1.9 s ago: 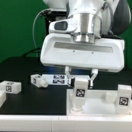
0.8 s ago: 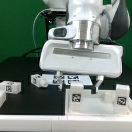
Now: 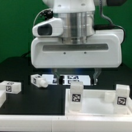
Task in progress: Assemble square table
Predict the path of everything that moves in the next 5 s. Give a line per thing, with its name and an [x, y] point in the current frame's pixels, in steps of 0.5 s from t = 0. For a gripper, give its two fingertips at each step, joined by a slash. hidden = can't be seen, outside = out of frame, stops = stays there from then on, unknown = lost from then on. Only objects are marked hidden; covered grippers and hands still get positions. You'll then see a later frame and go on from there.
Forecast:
white table leg: [76, 97] [76, 97] [75, 97] [77, 97] [78, 98] [78, 98] stops
white table leg: [122, 99] [122, 99] [122, 99] [124, 100] [125, 100] stops
gripper: [63, 84]/[90, 84] [61, 94]/[88, 95] [69, 94]/[80, 96] [72, 94]/[79, 97] [76, 94]/[77, 98] [74, 92]/[87, 100] [69, 93]/[92, 99] [73, 95]/[88, 97] [75, 95]/[83, 98] [78, 95]/[79, 99] [74, 94]/[90, 101]

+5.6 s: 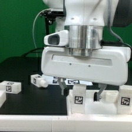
gripper: [67, 96]/[93, 100] [74, 97]/[85, 99] [75, 96]/[80, 100] [77, 96]/[78, 100] [73, 95]/[90, 102] [67, 97]/[93, 100] [71, 97]/[87, 100] [74, 97]/[82, 100] [78, 97]/[78, 100] [80, 96]/[83, 100] [69, 95]/[88, 101]

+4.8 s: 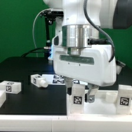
white table leg: [78, 99] [78, 99] [77, 99] [75, 98] stops
white table leg: [124, 100] [124, 100] [123, 100] [121, 99] stops
gripper: [71, 95]/[87, 101] [66, 95]/[90, 100] [70, 96]/[82, 98] [68, 95]/[78, 99] [66, 94]/[79, 98] [60, 83]/[82, 88] [61, 83]/[82, 88] [73, 78]/[91, 83] [72, 79]/[91, 83] [81, 79]/[91, 86] [88, 80]/[89, 87]

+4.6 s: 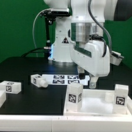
white table leg: [74, 97] [74, 97] [74, 97] [74, 97] [74, 97] [71, 96] [75, 96] [87, 98] [101, 95] [109, 89] [106, 82]
white square tabletop: [96, 103] [96, 103] [96, 103] [96, 103] [96, 103] [94, 103] [85, 102] [83, 101] [83, 99] [85, 97] [80, 94]
white table leg: [120, 99] [120, 99] [120, 99] [120, 99] [120, 99] [117, 98] [113, 92] [112, 89] [107, 84] [96, 79] [87, 71]
gripper: [82, 80]/[91, 87] [91, 80]/[89, 88] [93, 84]/[91, 92] [92, 91]/[90, 97] [92, 92]/[91, 98] [91, 95]/[91, 95] [73, 93]/[73, 93] [67, 93]/[68, 94] [59, 96]/[60, 96] [59, 97]/[60, 97] [62, 98]/[63, 97]

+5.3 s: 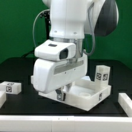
white table leg: [102, 78] [100, 75] hidden hidden hidden hidden hidden [112, 87] stops
white square tabletop: [76, 92] [79, 91] [83, 94] [96, 102] [99, 103] stops
white table leg: [82, 66] [65, 74] [61, 78] [72, 84] [75, 85] [75, 86] stops
gripper: [61, 99]/[62, 98] [79, 100]/[79, 100] [85, 104]/[85, 103] [102, 112]/[101, 112] [103, 116]/[102, 115] [102, 116]/[100, 112] [87, 86]/[96, 82] [73, 82]/[85, 78] [42, 71]/[54, 68] [35, 69]/[48, 66] [36, 71]/[49, 67]

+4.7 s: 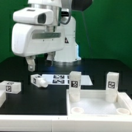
gripper: [34, 70]/[47, 67] [35, 71]/[49, 67] [19, 76]/[29, 72] [19, 78]/[27, 73] [29, 82]/[38, 76] [27, 86]/[36, 80] [28, 84]/[38, 79] [17, 84]/[28, 76] [17, 84]/[28, 76] [6, 84]/[17, 76] [4, 86]/[16, 78]

